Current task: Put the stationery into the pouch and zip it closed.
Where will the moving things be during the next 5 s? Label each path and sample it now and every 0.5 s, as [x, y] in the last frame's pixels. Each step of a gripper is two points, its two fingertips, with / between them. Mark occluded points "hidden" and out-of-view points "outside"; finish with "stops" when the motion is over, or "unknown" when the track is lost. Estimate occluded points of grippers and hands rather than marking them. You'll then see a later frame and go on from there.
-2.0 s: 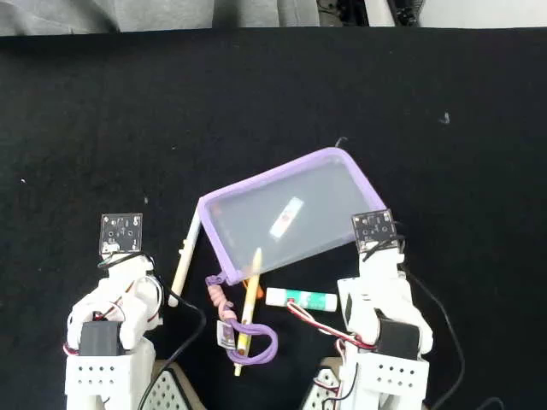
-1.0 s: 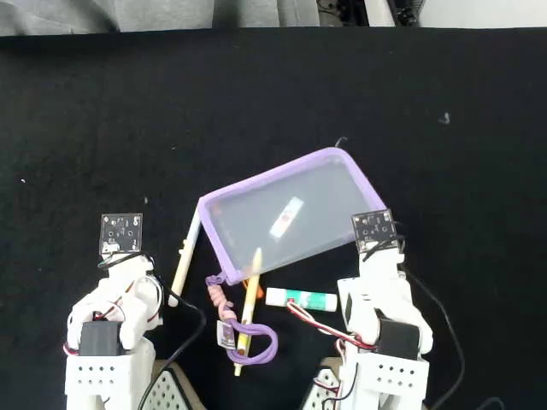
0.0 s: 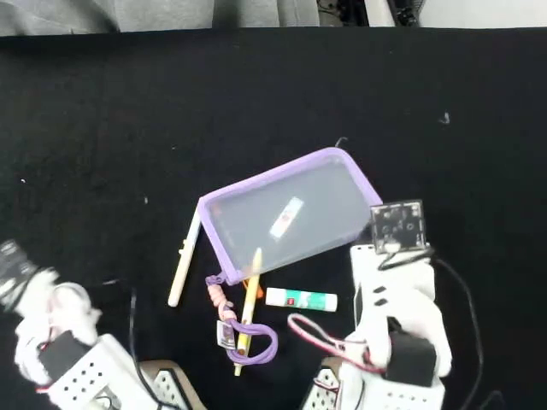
translucent purple zip pouch: [292, 214] [292, 214] [292, 214] [292, 213] [293, 210] [296, 205] [296, 204] [298, 204] [300, 204] [302, 190] [286, 167]
yellow pen: [248, 312] [248, 312] [248, 312] [248, 312] [251, 312] [263, 311] [262, 311] [261, 312] stops
left gripper: [44, 289]/[50, 284] [10, 326]/[14, 320] outside outside outside outside outside outside outside outside [17, 314]/[21, 308]
right gripper: [383, 255]/[390, 255] [303, 261]/[310, 255] [209, 243]/[216, 234] [188, 271]/[202, 248] [205, 306]/[220, 281] [213, 318]/[228, 296] [219, 316]/[228, 302] [223, 309]/[229, 300] [224, 295]/[230, 287] [205, 212]/[213, 205] [198, 121]/[208, 115]

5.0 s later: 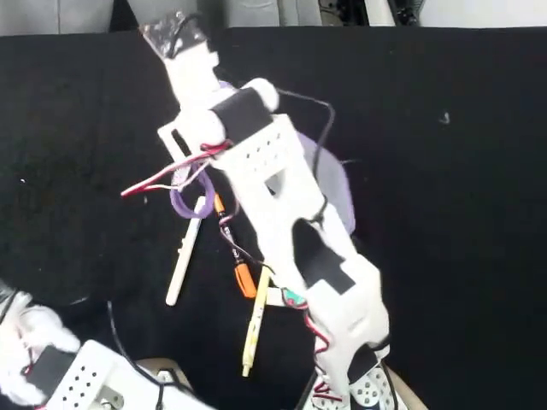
translucent purple zip pouch: [286, 167] [184, 124] [269, 115] [260, 121] [260, 133] [267, 148] [231, 132] [190, 129] [203, 133] [259, 135] [300, 138]
left gripper: [17, 314]/[21, 308] [53, 252]/[60, 249] [124, 169]/[130, 169] [237, 192]/[242, 199] [264, 188]/[269, 197] [234, 167]/[241, 173] [222, 167]/[245, 180] [207, 167]/[235, 181] [173, 155]/[200, 168] [160, 151]/[188, 156] [152, 148]/[180, 147]
right gripper: [198, 121]/[208, 115] [162, 72]/[177, 62] [178, 38]/[195, 36] [181, 56]/[199, 51] [181, 62]/[198, 56] [177, 59]/[195, 56] [170, 60]/[187, 58] [142, 69]/[159, 66] [149, 76]/[166, 74] [221, 70]/[234, 66] [278, 74]/[288, 68]

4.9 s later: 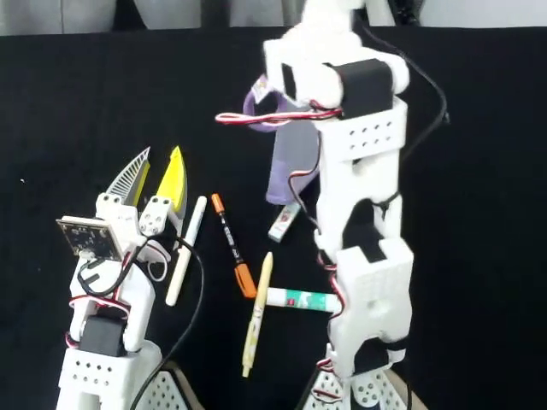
translucent purple zip pouch: [303, 137] [286, 144] [269, 152] [306, 146] [343, 140] [329, 114] [301, 100] [269, 154] [268, 224] [269, 236] [267, 236]
left gripper: [150, 147]/[178, 146] [162, 151]/[189, 151] [174, 155]/[201, 155] [189, 160]/[216, 163] [205, 166]/[231, 171] [211, 170]/[237, 175] [214, 172]/[240, 178] [215, 173]/[242, 179] [194, 171]/[223, 180] [165, 176]/[196, 187] [188, 164]/[219, 176]
right gripper: [279, 65]/[289, 60] [277, 109]/[285, 102] [275, 154]/[282, 145] [331, 148]/[336, 139] [387, 143]/[391, 134] [401, 74]/[403, 66] [386, 15]/[388, 7] [299, 56]/[303, 44] [309, 149]/[311, 138] [320, 202]/[320, 190] [314, 208]/[315, 197]

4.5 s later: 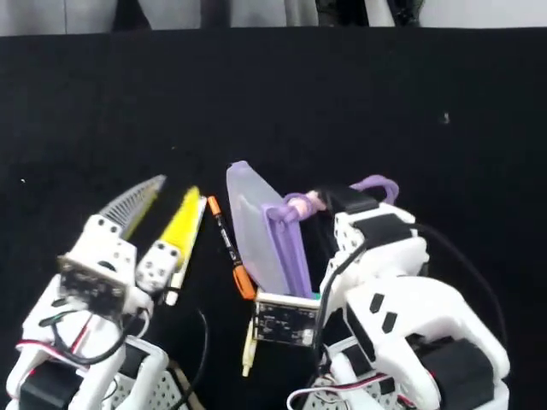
translucent purple zip pouch: [269, 236] [267, 236] [265, 236] [261, 231] [254, 218] [249, 208] [257, 211] [265, 213] [273, 221] [263, 215] [260, 219]
orange and black marker: [233, 247] [233, 247] [233, 247] [231, 250] [224, 256] [219, 261] [219, 261] [219, 261] [219, 261] hidden hidden
green and white glue stick: [302, 300] [302, 300] [302, 300] [302, 300] [302, 300] [302, 300] [302, 300] [302, 300] [303, 299] [307, 292] [310, 289]
left gripper: [165, 176]/[196, 187] [188, 164]/[219, 176] [211, 152]/[242, 164] [228, 160]/[258, 173] [236, 198]/[263, 214] [232, 222]/[257, 238] [197, 194]/[233, 215] [224, 181]/[250, 209] [264, 194]/[269, 230] [279, 218]/[283, 253] [270, 229]/[279, 263]
right gripper: [320, 202]/[320, 190] [314, 208]/[315, 197] [308, 214]/[309, 203] [307, 200]/[308, 189] [312, 155]/[315, 144] [315, 118]/[320, 106] [316, 128]/[320, 116] [322, 137]/[325, 125] [327, 145]/[330, 134] stops

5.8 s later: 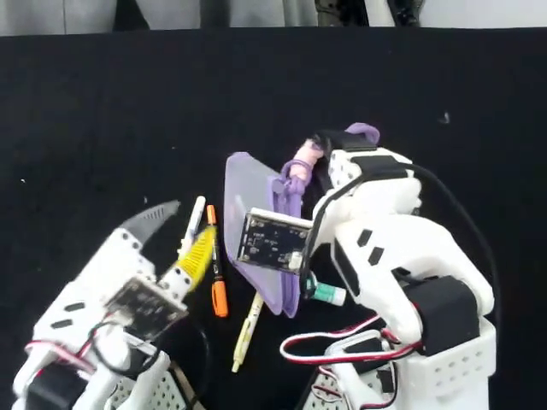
translucent purple zip pouch: [262, 231] [256, 224] [239, 222] [242, 218] [247, 217] [253, 216] [258, 212] [263, 205] [268, 199] [279, 198] [290, 198]
left gripper: [179, 202]/[214, 226] [270, 265]/[303, 302] [291, 237]/[333, 265] [289, 235]/[339, 257] [260, 212]/[302, 240] [230, 190]/[264, 223] [224, 181]/[252, 217] [232, 182]/[258, 218] [240, 183]/[263, 218] [252, 186]/[271, 218] [264, 190]/[279, 217]
right gripper: [312, 147]/[315, 135] [303, 151]/[306, 139] [298, 147]/[302, 135] [311, 138]/[315, 126] stops

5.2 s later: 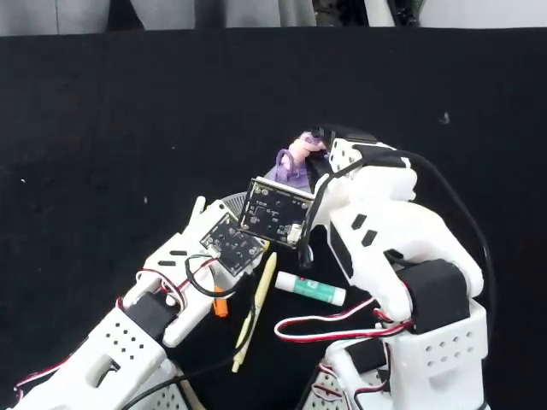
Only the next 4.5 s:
translucent purple zip pouch: [295, 198] [299, 186] [303, 193] [303, 203] [310, 212] [326, 218] [339, 223] [327, 201] [309, 173] [293, 201]
orange and black marker: [216, 261] [216, 261] [216, 261] [216, 261] [216, 261] [216, 261] [216, 261] [216, 261] [216, 261] [197, 274]
left gripper: [269, 191]/[283, 217] [274, 214]/[284, 222] [232, 190]/[268, 214] [256, 199]/[279, 234] [283, 209]/[293, 249] [312, 217]/[311, 252] [323, 224]/[323, 241] [300, 203]/[304, 216] [268, 174]/[277, 188] [191, 180]/[198, 186]
right gripper: [313, 141]/[316, 129] [329, 138]/[332, 126] [338, 161]/[342, 149] [340, 188]/[343, 176] [342, 206]/[345, 194] [346, 208]/[349, 196] [355, 203]/[359, 191] [376, 190]/[380, 178] [400, 174]/[405, 162] [410, 172]/[415, 160]

